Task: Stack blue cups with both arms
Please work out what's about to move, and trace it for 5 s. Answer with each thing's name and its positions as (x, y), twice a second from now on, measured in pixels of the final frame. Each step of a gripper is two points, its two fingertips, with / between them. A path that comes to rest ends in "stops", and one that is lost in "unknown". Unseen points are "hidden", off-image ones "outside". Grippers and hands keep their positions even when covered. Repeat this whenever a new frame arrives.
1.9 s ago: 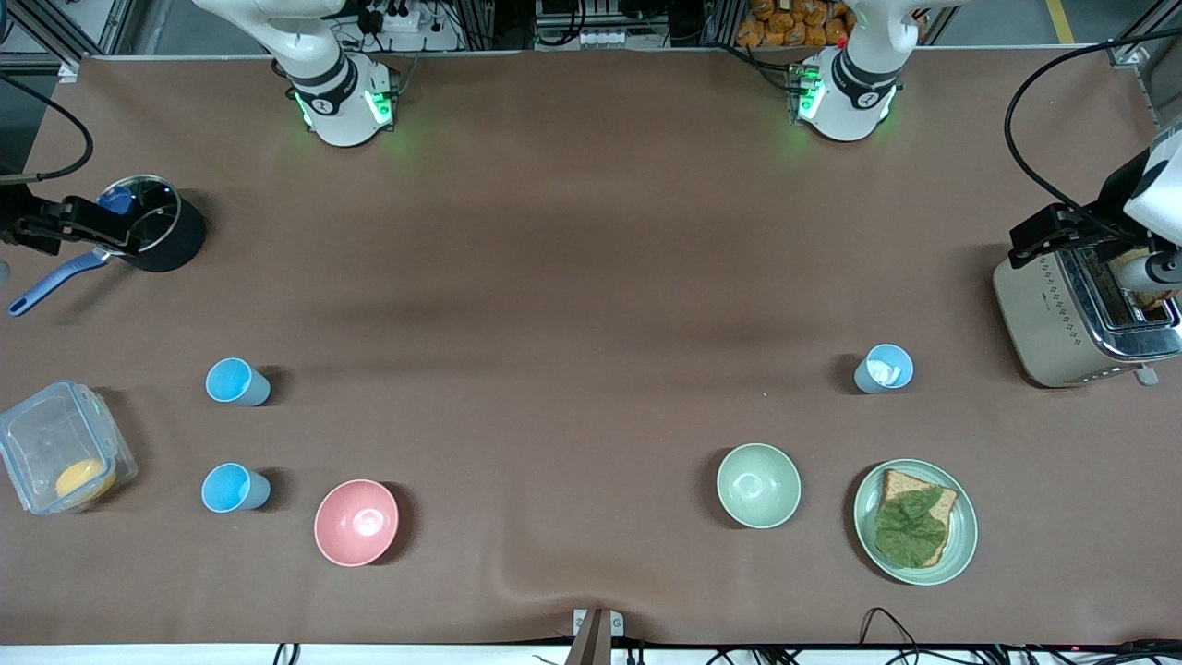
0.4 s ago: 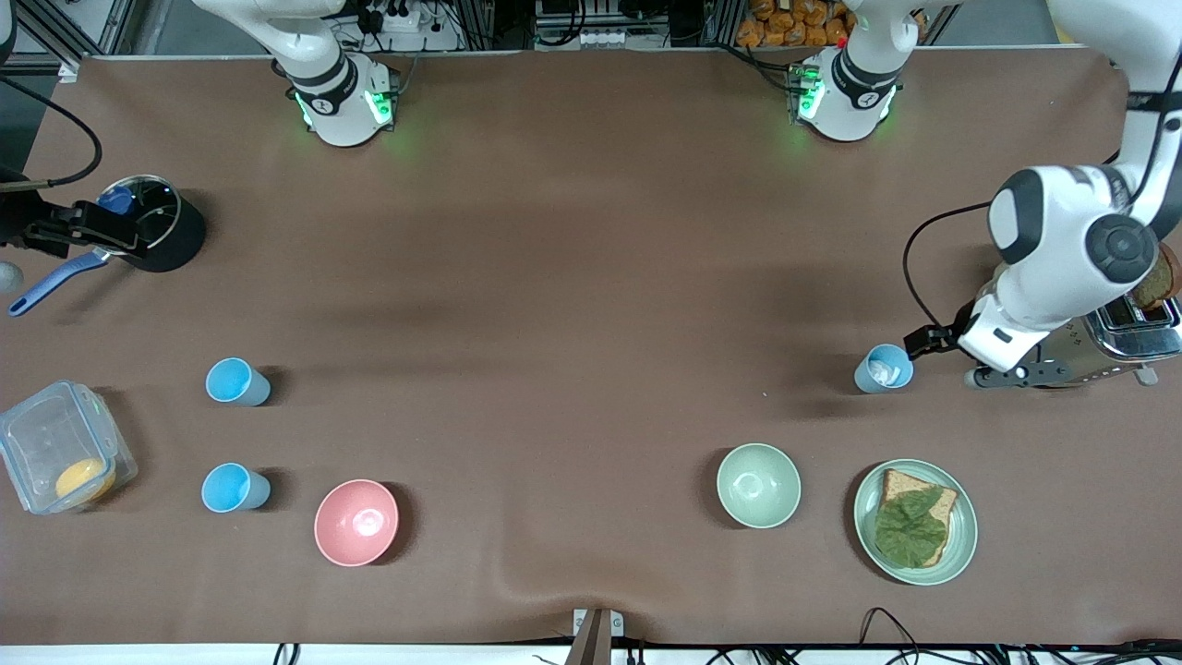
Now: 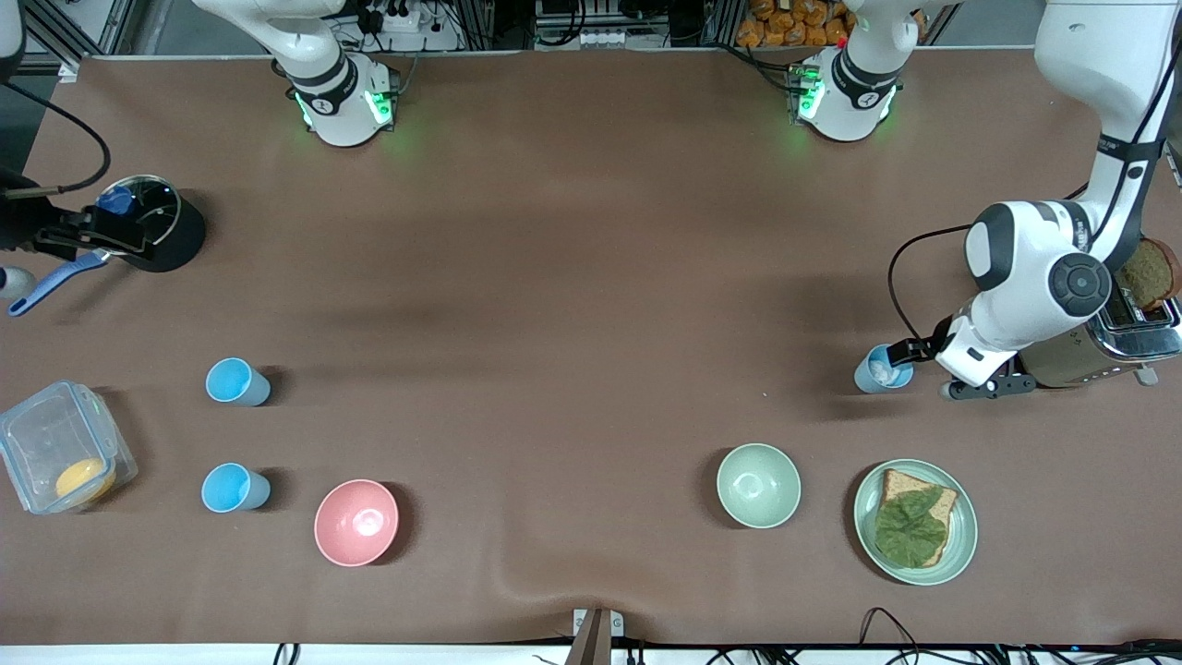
pale blue cup with white contents: (883, 369) (883, 369) (876, 377) (840, 368) (739, 338) (646, 315) (597, 312) (587, 318) stops
robot's left gripper: (895, 363)/(943, 358) (894, 367)/(913, 365) (896, 377)/(897, 377) (868, 369)/(870, 369) (752, 335)/(754, 334) (662, 310)/(663, 309) (608, 303)/(610, 303) (597, 311)/(601, 309) (590, 329)/(625, 311) (716, 342)/(771, 315) (917, 338)/(988, 322)
robot's right gripper: (79, 254)/(150, 254) (100, 293)/(164, 296) (156, 361)/(209, 366) (176, 371)/(230, 374) (185, 374)/(240, 375) (185, 374)/(239, 375) (184, 377)/(239, 378) (184, 384)/(238, 385) (179, 393)/(230, 392) (184, 378)/(234, 377) (204, 377)/(237, 377)

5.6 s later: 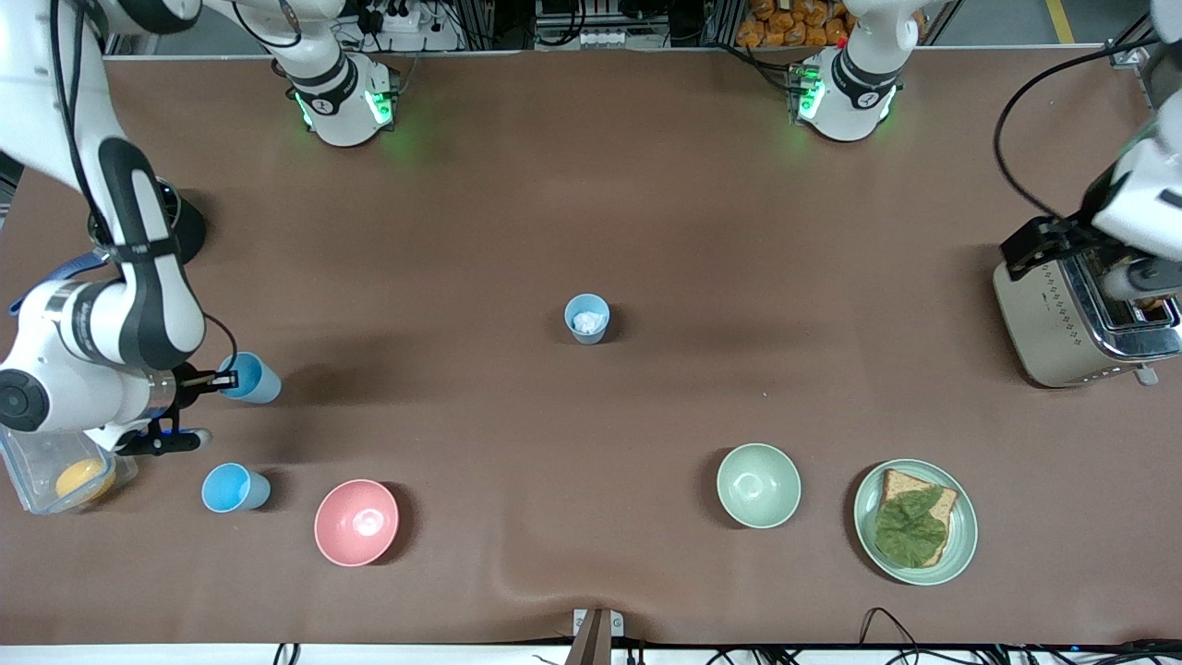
bright blue cup: (248, 379) (362, 354) (487, 322) (561, 308) (584, 309) stops
robot's left gripper: (1014, 273)/(1097, 260) (1037, 258)/(1116, 248) (1022, 255)/(1102, 247) (1021, 255)/(1100, 247) (1038, 262)/(1118, 248) (1058, 275)/(1139, 258) (1052, 275)/(1133, 259) (1028, 268)/(1109, 254) stops
robot's right gripper: (231, 379)/(233, 378) (341, 355)/(343, 355) (481, 313)/(482, 314) (547, 298)/(549, 299) (567, 299)/(569, 300) (561, 297)/(577, 305) (439, 319)/(489, 337) (238, 334)/(292, 336) (125, 284)/(192, 276) (68, 237)/(143, 230) (56, 235)/(131, 232)

